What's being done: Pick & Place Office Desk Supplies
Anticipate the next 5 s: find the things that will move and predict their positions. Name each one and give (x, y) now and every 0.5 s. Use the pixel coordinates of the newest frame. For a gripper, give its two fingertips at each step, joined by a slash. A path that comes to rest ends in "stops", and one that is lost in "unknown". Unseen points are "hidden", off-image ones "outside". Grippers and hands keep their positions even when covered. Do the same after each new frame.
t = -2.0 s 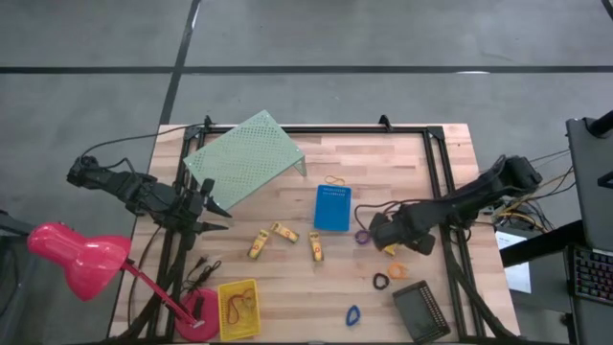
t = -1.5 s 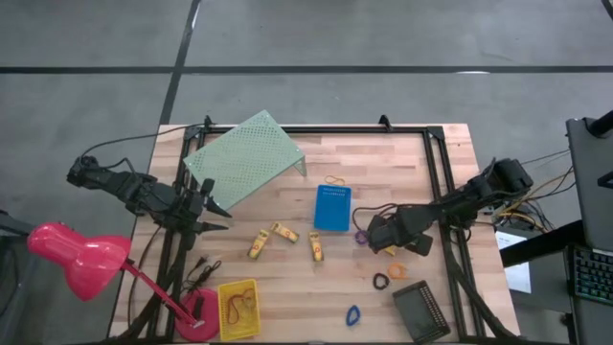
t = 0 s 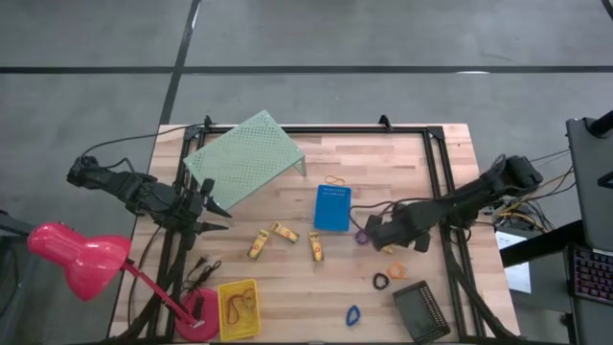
yellow rectangular pack: (384, 244) (392, 241) (412, 262) hidden hidden hidden hidden (418, 311) stops
robot's right gripper: (388, 239)/(393, 240) (389, 240)/(393, 240) (403, 260)/(407, 259) (422, 287)/(426, 285) (421, 309)/(426, 307) (421, 311)/(426, 309) (420, 311)/(426, 309) (416, 313)/(428, 308) (416, 314)/(428, 309) (408, 282)/(419, 277) (369, 260)/(381, 255)

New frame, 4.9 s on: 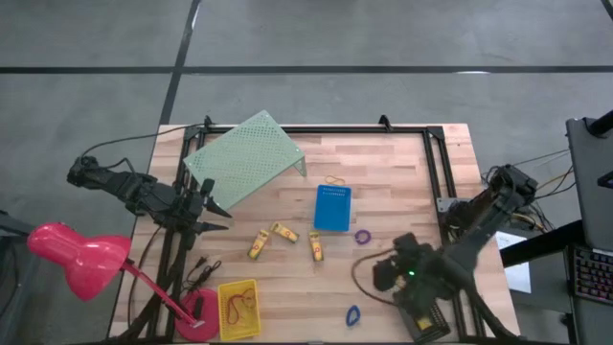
robot's right gripper: (380, 262)/(391, 257) (322, 248)/(333, 243) (305, 254)/(315, 251) (309, 251)/(321, 248) (312, 250)/(324, 246) (311, 250)/(323, 247) (312, 252)/(323, 249) (313, 254)/(319, 253) (313, 254)/(319, 253) (310, 254)/(316, 251) (325, 245)/(330, 242)

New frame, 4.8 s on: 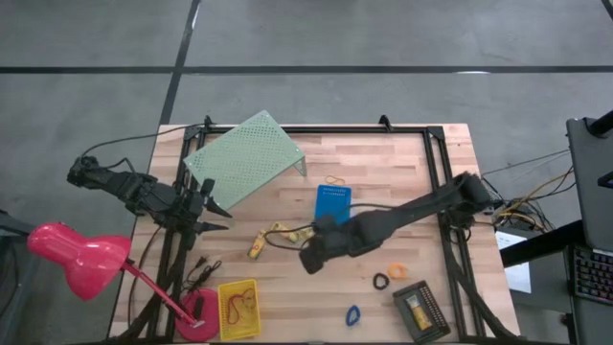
yellow rectangular pack: (310, 240) (350, 251) (389, 262) (422, 278) (427, 293) (420, 307) (416, 312) (412, 314) (410, 316) stops
robot's right gripper: (313, 250)/(319, 247) (348, 242)/(353, 237) (391, 264)/(396, 259) (426, 290)/(431, 287) (432, 308)/(438, 304) (424, 318)/(430, 315) (421, 323)/(427, 320) (418, 324)/(429, 318) (417, 325)/(428, 318) (398, 299)/(407, 292) (371, 258)/(379, 247)

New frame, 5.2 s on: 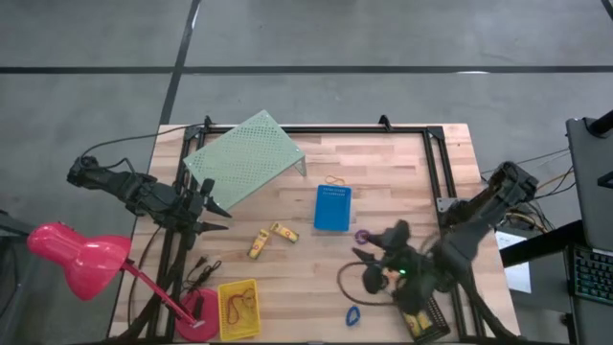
yellow rectangular pack: (284, 232) (284, 232) (284, 232) (284, 232) (284, 232) (284, 232) (284, 232) (284, 232) (279, 227) (309, 214) (361, 240)
robot's right gripper: (355, 248)/(364, 237) (317, 249)/(322, 236) (302, 250)/(307, 237) (286, 245)/(294, 234) (285, 240)/(291, 230) (285, 239)/(291, 228) (286, 242)/(291, 233) (287, 241)/(290, 234) (282, 236)/(286, 229) (314, 225)/(318, 217) (369, 251)/(371, 244)

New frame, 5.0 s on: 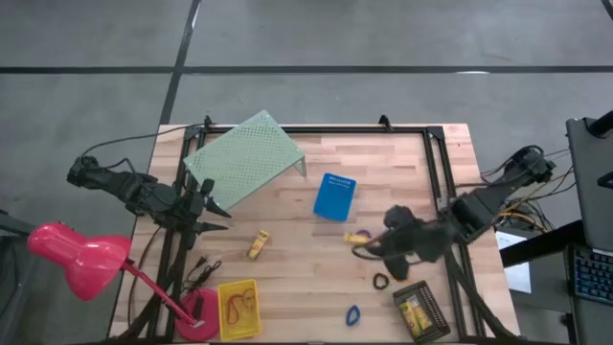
yellow rectangular pack: (361, 240) (405, 279) (426, 300) (426, 302) (425, 303) (425, 305) (425, 307) hidden (426, 308) stops
robot's right gripper: (369, 251)/(371, 244) (413, 292)/(417, 286) (431, 307)/(438, 303) (431, 307)/(438, 303) (430, 308)/(437, 304) (427, 311)/(434, 307) (424, 313)/(436, 306) (412, 292)/(422, 282) (401, 234)/(407, 222) (391, 229)/(393, 219) (370, 220)/(368, 209)

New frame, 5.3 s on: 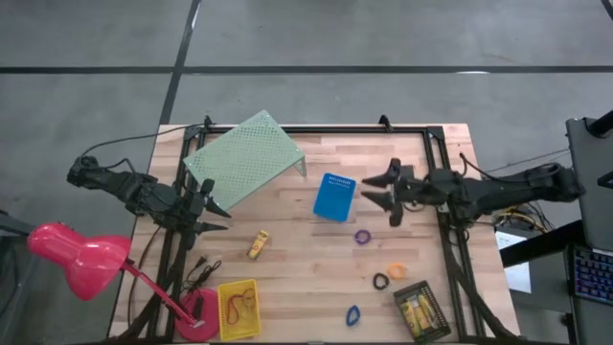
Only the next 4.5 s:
robot's left gripper: (231, 218)/(228, 229) (231, 218)/(228, 229) (232, 216)/(229, 227) (231, 208)/(230, 218) (243, 209)/(245, 218) (253, 229)/(261, 234) (250, 238)/(261, 244) (247, 243)/(259, 248) (254, 247)/(263, 252) (252, 248)/(260, 251)

